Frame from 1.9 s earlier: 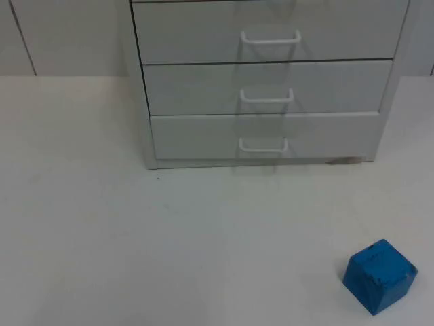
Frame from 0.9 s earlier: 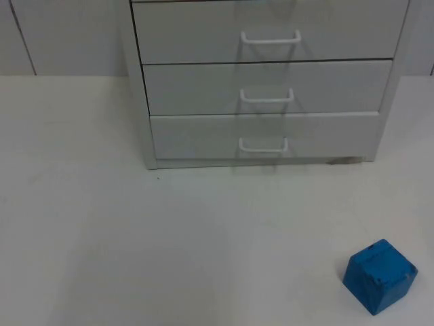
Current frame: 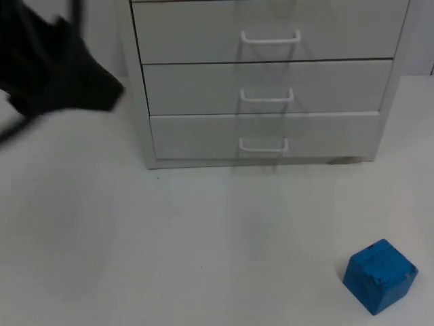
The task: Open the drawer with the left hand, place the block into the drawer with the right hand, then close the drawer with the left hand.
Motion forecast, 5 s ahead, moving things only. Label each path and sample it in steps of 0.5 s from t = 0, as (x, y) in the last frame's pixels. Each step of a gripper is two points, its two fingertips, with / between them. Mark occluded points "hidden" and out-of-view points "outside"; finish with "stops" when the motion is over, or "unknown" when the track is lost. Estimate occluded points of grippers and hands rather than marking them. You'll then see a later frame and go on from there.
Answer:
white drawer with handle: (264, 136) (264, 136) (264, 136) (264, 136) (264, 136) (264, 136) (264, 136) (264, 136) (264, 136) (264, 136) (266, 148)
robot's left gripper: (59, 61)/(101, 98) (201, 129)/(221, 182) (262, 152)/(268, 196) (279, 152)/(280, 196) (286, 163)/(286, 204) (283, 167)/(283, 207) (266, 186)/(266, 187) (279, 158)/(279, 160) (262, 140)/(267, 173) (260, 148)/(266, 181) (259, 162)/(260, 166)

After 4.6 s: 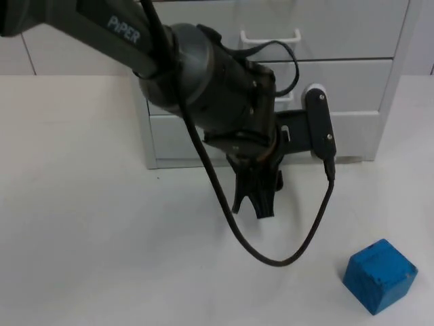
white drawer with handle: (264, 136) (266, 150) (268, 165) (272, 174) stops
robot's left gripper: (259, 153)/(265, 185) (257, 162)/(257, 166) (260, 219)/(260, 223) (267, 243)/(268, 247) (272, 229)/(275, 277) (280, 179)/(296, 238) (274, 204)/(300, 265) (148, 169)/(188, 205) outside/(20, 129) outside outside

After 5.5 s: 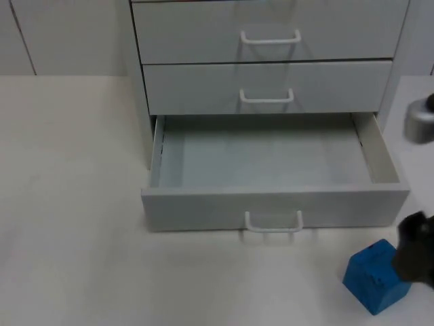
blue block: (380, 276) (380, 276) (380, 276) (359, 207) (416, 132) (357, 137) (320, 161) (307, 173) stops
robot's right gripper: (408, 265)/outside (357, 313)/(415, 281) (354, 289)/(403, 260) (340, 214)/(375, 197) (404, 132)/outside (335, 137)/(372, 129) (302, 158)/(335, 151) (294, 144)/(340, 137) (321, 106)/(377, 98) (374, 143)/(433, 133) outside

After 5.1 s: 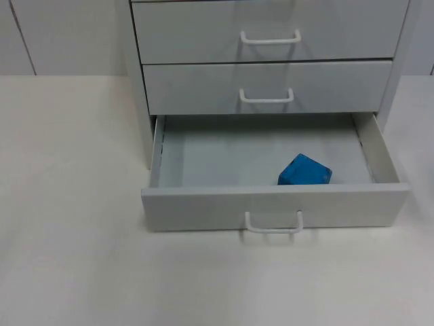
white drawer with handle: (271, 173) (271, 173) (271, 173) (271, 173) (271, 173) (271, 173) (271, 173) (271, 173) (271, 172) (272, 170) (278, 167)
robot's left gripper: outside outside outside outside (23, 9)/(23, 9) (156, 114)/(156, 114) (243, 190)/(243, 190) (247, 226)/(247, 226) (248, 226)/(248, 226) (266, 216)/(266, 216) (283, 208)/(283, 208)

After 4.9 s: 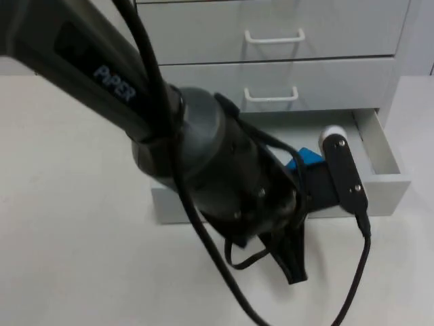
white drawer with handle: (277, 167) (281, 165) (276, 149) (271, 138) (270, 135) stops
robot's left gripper: (279, 208)/(279, 208) (294, 207)/(294, 207) (288, 203)/(288, 203) (208, 133)/(208, 133) (218, 119)/(218, 119) (210, 157)/(210, 158) (219, 106)/(219, 106) (141, 112)/(141, 112) outside outside outside

